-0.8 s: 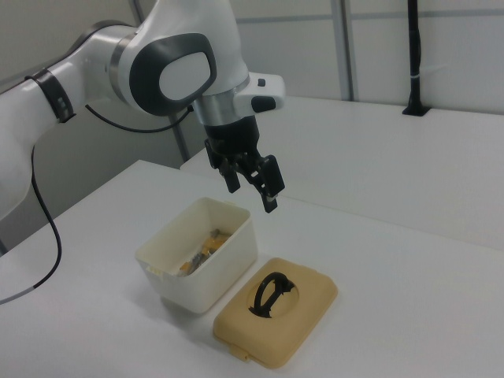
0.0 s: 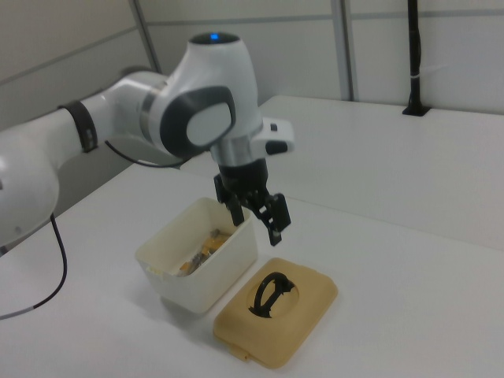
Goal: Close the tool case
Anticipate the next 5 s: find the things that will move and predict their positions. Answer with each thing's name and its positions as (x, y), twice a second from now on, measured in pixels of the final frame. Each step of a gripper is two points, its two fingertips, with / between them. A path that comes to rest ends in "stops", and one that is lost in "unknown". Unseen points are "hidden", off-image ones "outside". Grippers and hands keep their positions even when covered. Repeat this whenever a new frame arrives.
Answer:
tan tool case lid with black handle: (276, 312) (276, 312) (276, 312) (276, 312) (275, 305) (274, 298) (268, 288) (242, 268) (216, 249) (203, 241) (198, 238)
gripper: (276, 242)/(242, 224) (280, 272)/(248, 255) (281, 289)/(250, 273) (279, 296)/(253, 282) (276, 294)/(261, 287) (273, 284)/(270, 282) (264, 259)/(261, 258) (243, 231)/(239, 229) (208, 220)/(205, 218) (195, 215)/(192, 214) (194, 218)/(191, 217)

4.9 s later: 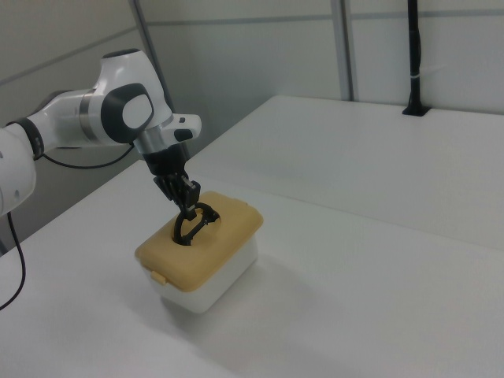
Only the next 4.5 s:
tan tool case lid with black handle: (198, 239) (196, 233) (193, 228) (192, 230) (190, 233) stops
gripper: (193, 218)/(190, 217) (188, 210)/(185, 209) (184, 207)/(181, 205) (179, 213)/(176, 212) (178, 215)/(175, 214) (181, 213)/(178, 212) (192, 218)/(183, 214) (194, 219)/(173, 210) (188, 203)/(164, 194) (210, 198)/(181, 190)

